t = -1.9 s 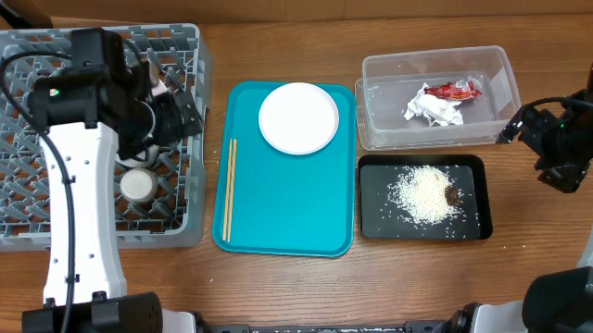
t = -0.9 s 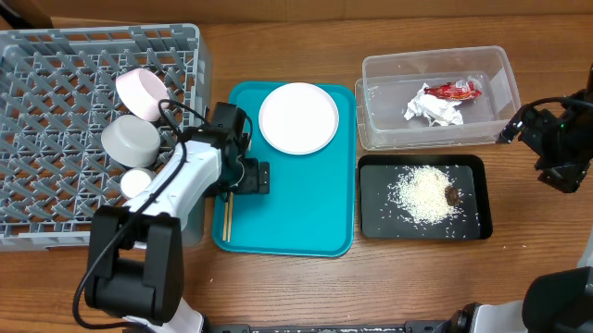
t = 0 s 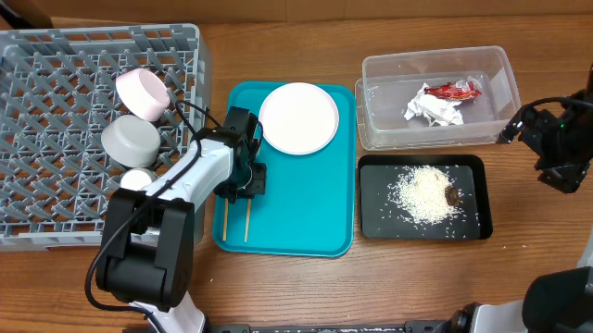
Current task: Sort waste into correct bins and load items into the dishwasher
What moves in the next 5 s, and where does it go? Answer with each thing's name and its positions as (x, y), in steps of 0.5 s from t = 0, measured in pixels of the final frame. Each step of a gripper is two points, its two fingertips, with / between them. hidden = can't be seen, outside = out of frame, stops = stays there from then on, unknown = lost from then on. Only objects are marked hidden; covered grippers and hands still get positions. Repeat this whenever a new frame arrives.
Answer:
wooden chopstick: (250, 191) (202, 163) (177, 148) hidden (180, 134) stops
wooden chopstick: (228, 190) (228, 190) (228, 190) (228, 190) (228, 190) (235, 181) (210, 166) (177, 155) stops
white round plate: (298, 118) (298, 118) (298, 118) (298, 118) (298, 118) (298, 118) (298, 118) (298, 118) (294, 121) (286, 127) (278, 132)
robot's left gripper: (250, 194)/(251, 194) (223, 150)/(223, 150) (160, 143)/(180, 140) (221, 155)/(250, 154) (225, 197)/(255, 196) (240, 198)/(241, 198) (219, 136)/(219, 136) (166, 135)/(173, 134) (188, 129)/(214, 125) (288, 107)/(314, 122) (297, 157)/(309, 166)

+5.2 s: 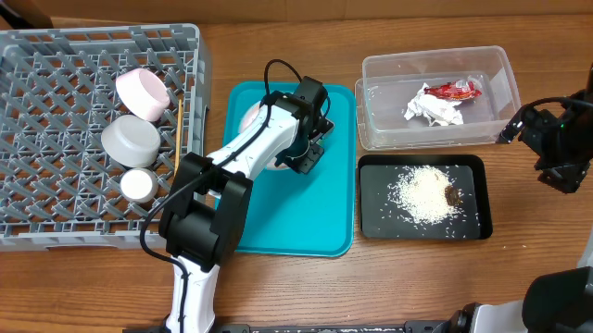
white round plate: (275, 134) (241, 119) (204, 85) (194, 93) (186, 100) stops
robot's left gripper: (298, 163)/(302, 166) (296, 146)/(296, 146) (249, 79)/(249, 79) (204, 72)/(204, 72) (162, 85)/(191, 69) (135, 147)/(186, 130) (142, 182)/(197, 173) (140, 236)/(198, 228) stops
robot's right gripper: (498, 142)/(540, 176) (498, 142)/(540, 176) (498, 142)/(540, 177) (498, 143)/(540, 177) (485, 133)/(525, 165) (393, 114)/(439, 118) (413, 144)/(463, 146) (425, 165)/(477, 169) (430, 160)/(481, 159) (436, 181)/(486, 176) (424, 191)/(473, 183)

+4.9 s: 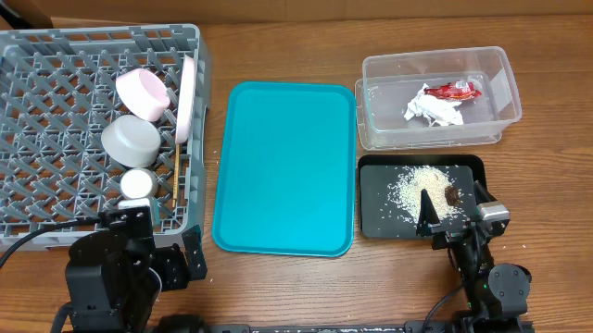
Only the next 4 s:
robot's left gripper: (141, 236)/(198, 229) (141, 236)/(198, 229) (140, 233)/(197, 226) (163, 208)/(213, 205) (159, 191)/(208, 187) (164, 198)/(211, 193) stops

